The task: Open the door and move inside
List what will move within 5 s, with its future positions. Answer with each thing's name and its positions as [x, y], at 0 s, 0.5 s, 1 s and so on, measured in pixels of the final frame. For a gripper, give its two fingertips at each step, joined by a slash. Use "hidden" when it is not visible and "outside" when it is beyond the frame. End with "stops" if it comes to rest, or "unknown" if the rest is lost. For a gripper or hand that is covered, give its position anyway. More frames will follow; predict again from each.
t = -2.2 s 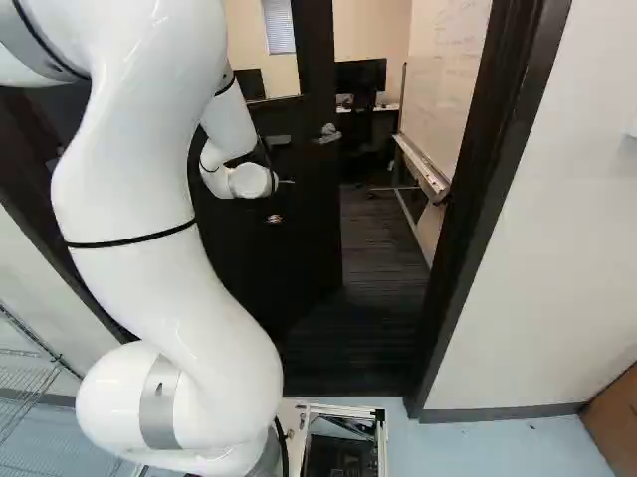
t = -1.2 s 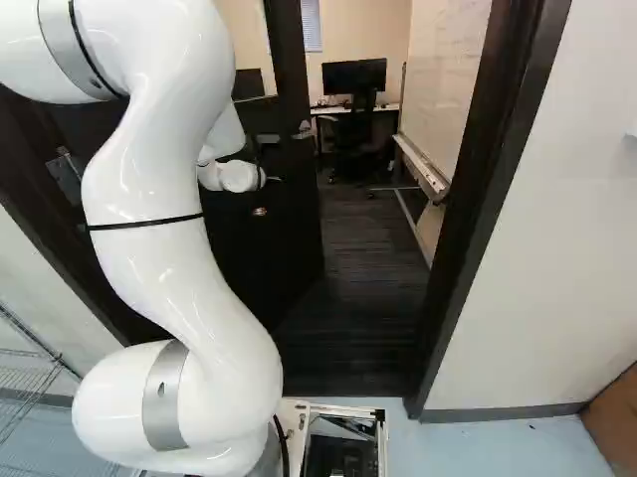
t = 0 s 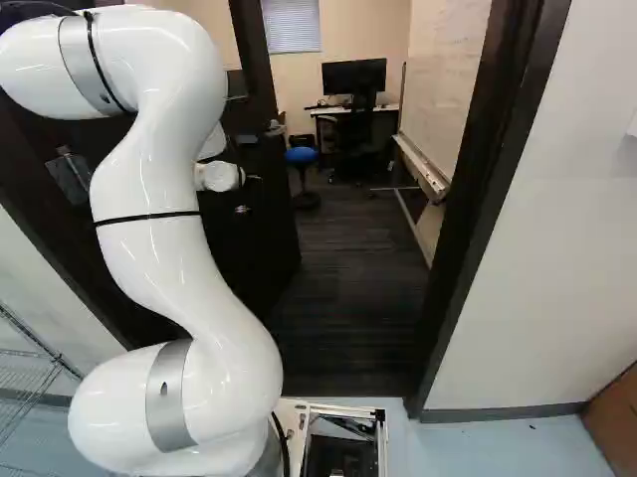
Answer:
dark wooden door: [187, 157] [179, 156] [171, 155] [162, 154] [154, 154] [145, 153] [139, 153] stops
black robot gripper: [225, 148]/[243, 148] [216, 148]/[234, 148] [209, 148]/[227, 148] [202, 149]/[219, 149] [196, 149]/[213, 149] [191, 149]/[208, 149] [193, 149]/[210, 149] [200, 149]/[217, 149] [209, 148]/[226, 148] [219, 148]/[237, 148] [228, 148]/[247, 148]

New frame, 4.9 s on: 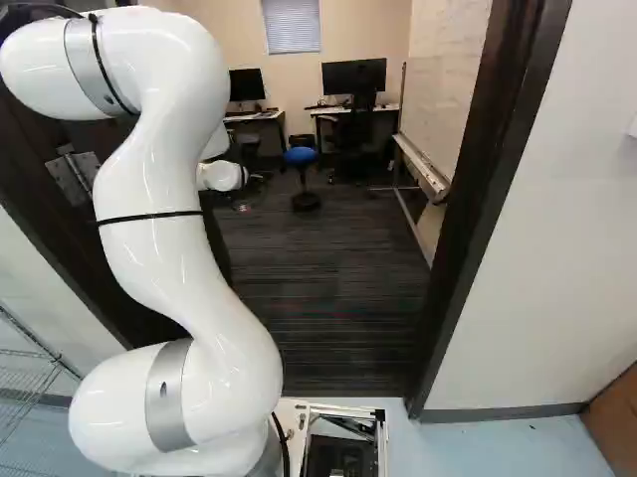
black robot gripper: [226, 148]/[244, 148] [238, 148]/[257, 148] [246, 148]/[265, 148] [249, 149]/[269, 149] [252, 152]/[273, 152] [254, 155]/[277, 155] [256, 163]/[280, 163] [258, 177]/[283, 177] [257, 188]/[283, 188] [255, 199]/[283, 199] [255, 206]/[284, 206]

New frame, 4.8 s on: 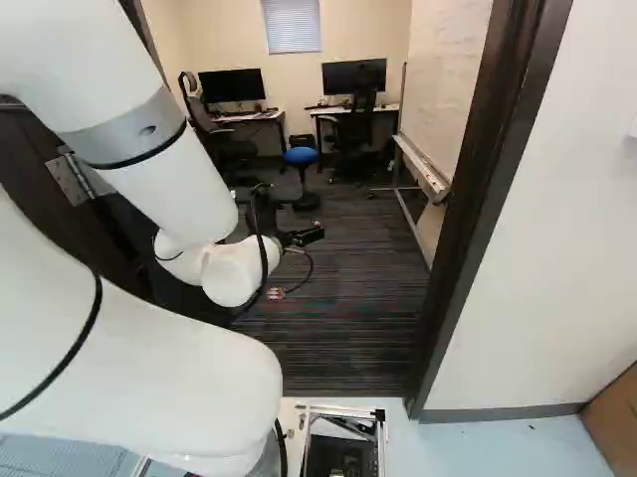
dark wooden door: [138, 153] [138, 154] [130, 159] [116, 168] [102, 178] [83, 190] [67, 206] [51, 221] [33, 242] [15, 271] [5, 308]

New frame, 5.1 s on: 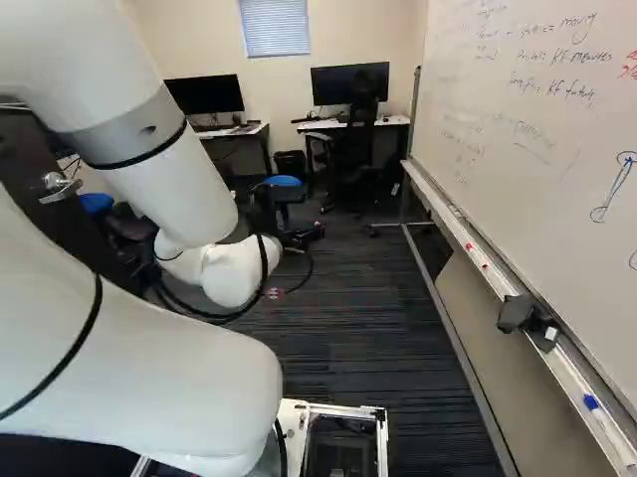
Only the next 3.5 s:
dark wooden door: [3, 316] [0, 360] hidden hidden hidden hidden hidden hidden

